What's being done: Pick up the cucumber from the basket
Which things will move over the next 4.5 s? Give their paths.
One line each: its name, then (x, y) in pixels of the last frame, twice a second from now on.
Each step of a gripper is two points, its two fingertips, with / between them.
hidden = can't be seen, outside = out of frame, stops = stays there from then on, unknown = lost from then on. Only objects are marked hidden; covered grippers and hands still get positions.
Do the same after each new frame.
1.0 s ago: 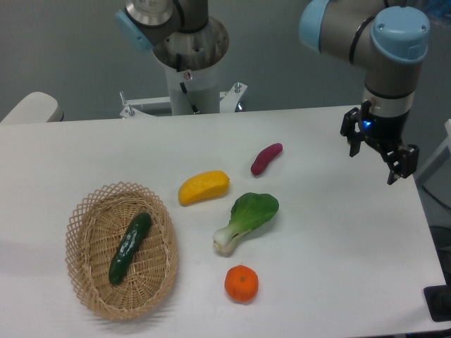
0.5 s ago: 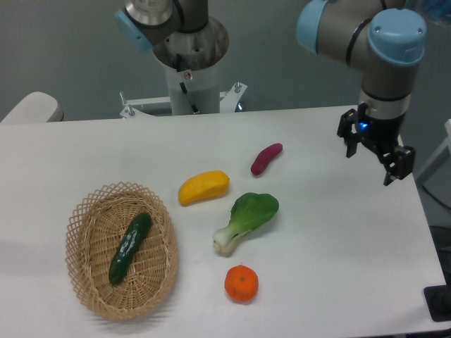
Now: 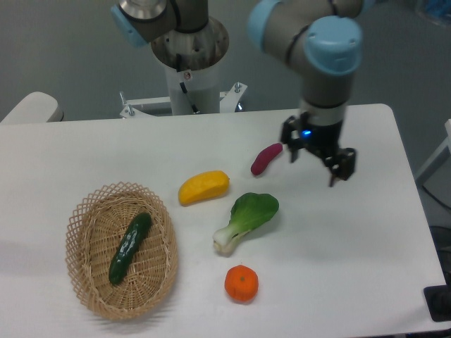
dark green cucumber: (130, 248) (130, 248) (130, 248) (130, 248) (130, 248) (130, 248) (127, 251) (168, 251) (257, 229) (320, 212)
gripper: (336, 181)/(300, 159) (250, 195)/(209, 185) (175, 215)/(137, 204) (147, 236)/(113, 222) (144, 241)/(111, 226) (138, 243)/(121, 235) (132, 244)/(125, 241) (168, 242)/(159, 239) (275, 224)/(266, 221) (345, 202)/(337, 197)

